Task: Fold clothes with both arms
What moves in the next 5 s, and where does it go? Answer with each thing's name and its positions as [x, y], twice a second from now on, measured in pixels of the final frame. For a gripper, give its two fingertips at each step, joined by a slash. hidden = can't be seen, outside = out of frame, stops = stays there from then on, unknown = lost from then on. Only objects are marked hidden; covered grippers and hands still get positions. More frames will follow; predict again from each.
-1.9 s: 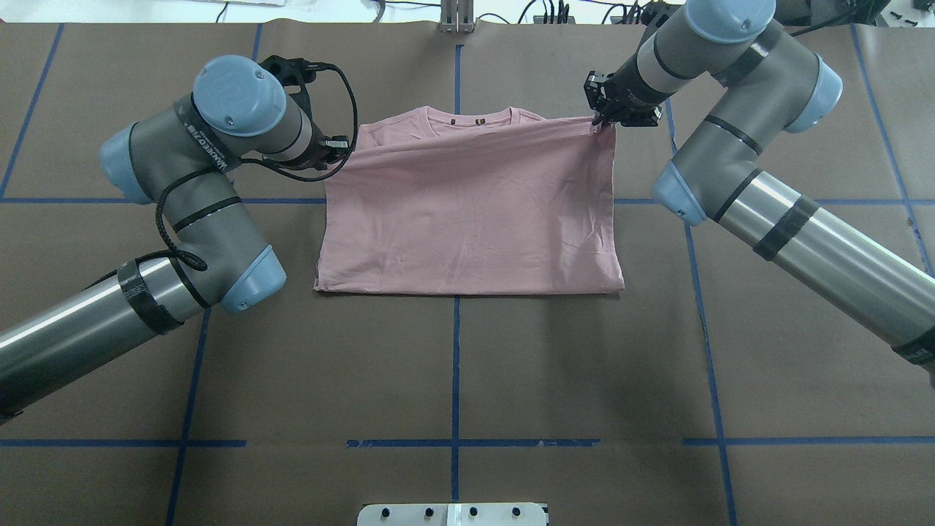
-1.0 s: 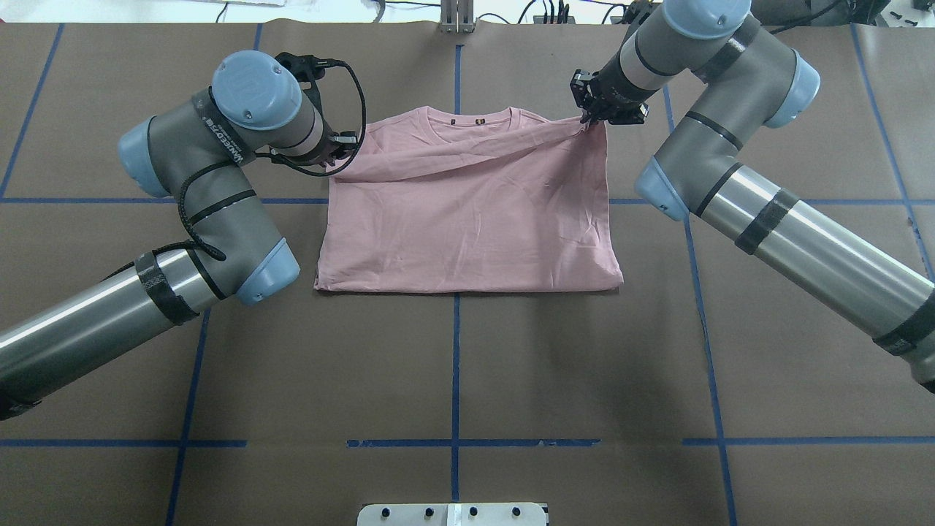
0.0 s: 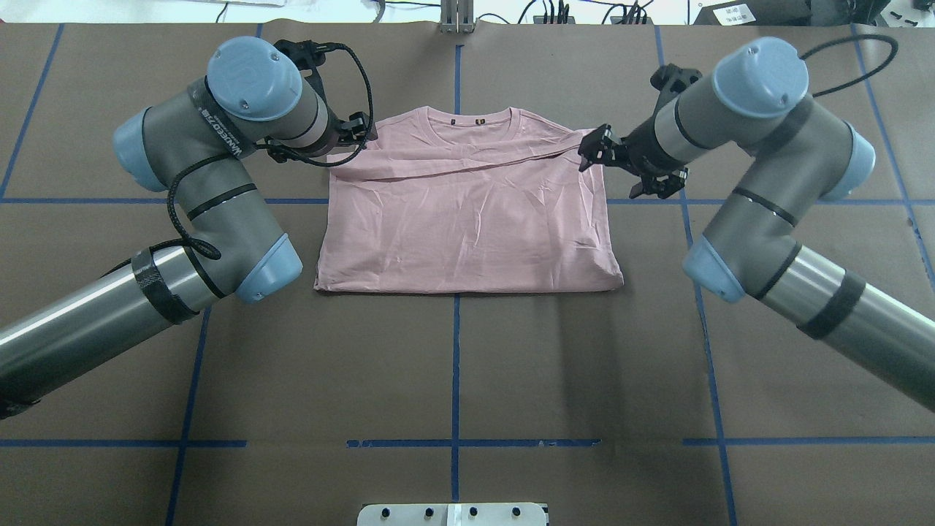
pink T-shirt: [469, 207] [469, 207] [469, 207] [469, 207] [480, 219] [528, 286] [558, 339] [558, 355] stops
robot's left gripper: [309, 156]/[362, 143] [313, 157]/[365, 143] [314, 159]/[367, 144] [314, 161]/[366, 146] [315, 161]/[368, 146] [320, 159]/[372, 144] [329, 177]/[383, 161] [351, 235]/[405, 218] [366, 322]/[418, 301] [365, 343]/[413, 323] [374, 342]/[404, 329]
robot's right gripper: [583, 169]/[629, 193] [598, 251]/[645, 269] [597, 268]/[638, 283] [599, 275]/[617, 281] [611, 289]/[612, 289] [654, 408]/[654, 408] outside [602, 473]/[646, 487] [594, 354]/[648, 381] [600, 329]/[653, 359] [601, 328]/[654, 358]

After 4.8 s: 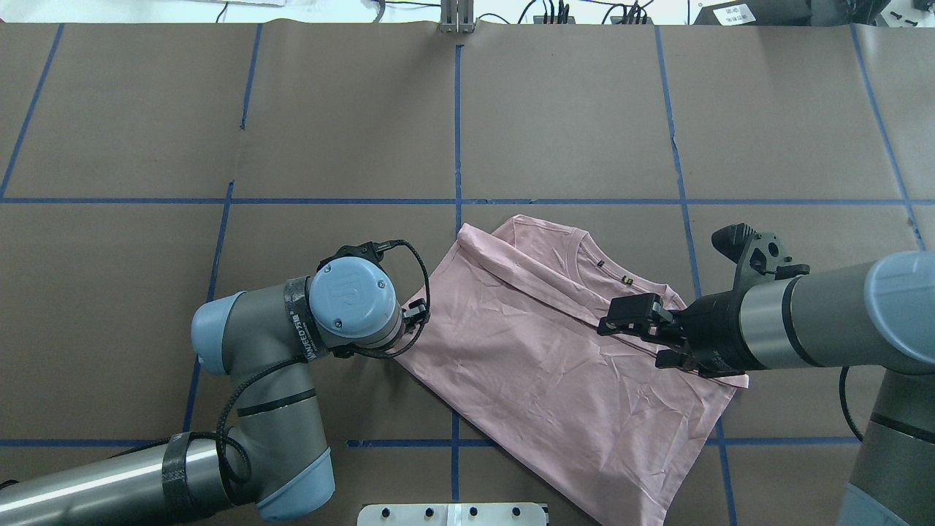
pink T-shirt: [558, 361] [557, 360] [552, 358] [516, 339] [479, 302] [460, 273] [451, 259] stops
robot's left gripper: [369, 343]/[408, 327] [389, 336]/[391, 336] [375, 320]/[376, 319] [352, 257]/[353, 257] [349, 174]/[350, 174] [363, 124]/[364, 124] [352, 115]/[364, 111] [305, 151]/[354, 134] [306, 268]/[356, 242] [335, 394]/[381, 361] [344, 414]/[383, 384]
robot's right gripper: [601, 328]/[654, 358] [599, 327]/[652, 357] [600, 326]/[653, 356] [603, 323]/[655, 353] [604, 322]/[656, 352] [606, 317]/[658, 347] [605, 310]/[657, 341] [609, 300]/[660, 331] [608, 306]/[659, 336] [603, 309]/[654, 338] [601, 306]/[651, 335]

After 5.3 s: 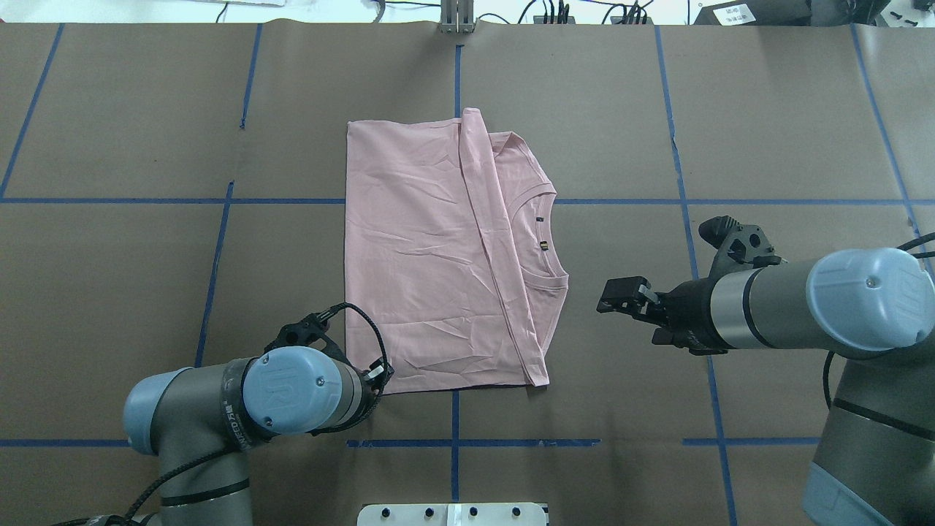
pink T-shirt: [449, 256] [449, 256] [449, 256] [449, 256] [449, 256] [449, 256] [449, 256] [449, 256] [449, 257] [449, 259] [447, 286]
robot's left gripper: [355, 403]/[374, 388] [364, 391]/[365, 390] [365, 389]/[366, 389] [365, 389]/[366, 388] [365, 389]/[366, 388] [365, 389]/[366, 388] [364, 389]/[365, 389] [363, 390]/[364, 389] [364, 389]/[365, 389] [363, 391]/[364, 390] [354, 412]/[355, 411]
robot's right gripper: [601, 306]/[651, 335] [598, 311]/[648, 340] [558, 339]/[612, 365] [516, 353]/[569, 379] [506, 345]/[557, 369] [508, 336]/[559, 360] [511, 336]/[559, 357] [520, 342]/[547, 354] [531, 347]/[533, 348] [522, 345]/[524, 346] [514, 371]/[516, 372]

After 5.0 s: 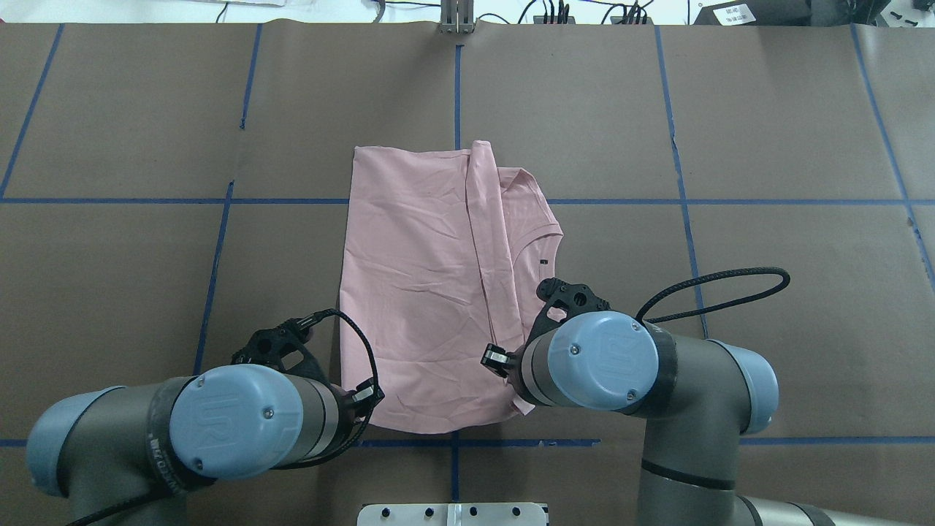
pink T-shirt: [447, 289] [447, 320] [450, 296] [454, 279] [453, 257] [450, 238] stops
robot's left gripper: [353, 416]/[355, 416] [347, 441]/[348, 440] [339, 379]/[340, 378] [350, 333]/[351, 333] [353, 237]/[354, 236] [313, 143]/[330, 133] [284, 130]/[330, 105] [165, 67]/[219, 55] outside/[18, 49] outside outside
robot's right gripper: [514, 377]/[516, 378] [513, 413]/[515, 414] [517, 358]/[520, 359] [522, 313]/[524, 314] [506, 218]/[508, 220] [507, 132]/[527, 146] [522, 84]/[563, 113] [629, 40]/[681, 54] [846, 68]/[906, 62] outside outside

